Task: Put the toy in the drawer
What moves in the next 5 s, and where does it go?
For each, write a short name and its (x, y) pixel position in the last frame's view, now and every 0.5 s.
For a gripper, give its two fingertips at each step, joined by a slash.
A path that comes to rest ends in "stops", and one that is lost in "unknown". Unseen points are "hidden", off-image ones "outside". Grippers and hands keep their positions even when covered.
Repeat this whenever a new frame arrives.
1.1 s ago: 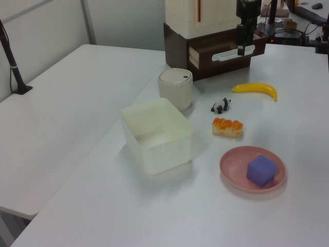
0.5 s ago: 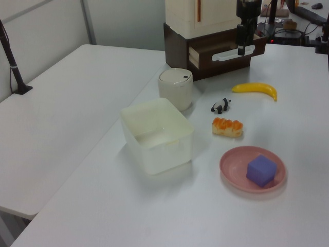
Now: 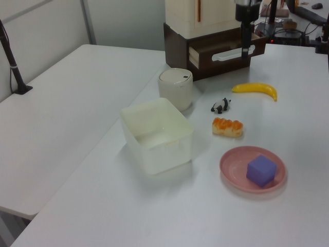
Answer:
black and white panda toy: (221, 106) (221, 106) (220, 105) (218, 102) (217, 89) (221, 47) (225, 34) (228, 39) (230, 43) stops
gripper: (244, 47)/(245, 57) (234, 71)/(244, 81) (226, 94)/(238, 104) (221, 105)/(227, 110) (219, 89)/(224, 94) (224, 46)/(228, 52) (227, 35)/(230, 41) (228, 33)/(232, 41) (217, 35)/(218, 45) (218, 47)/(214, 60) (231, 51)/(223, 62)

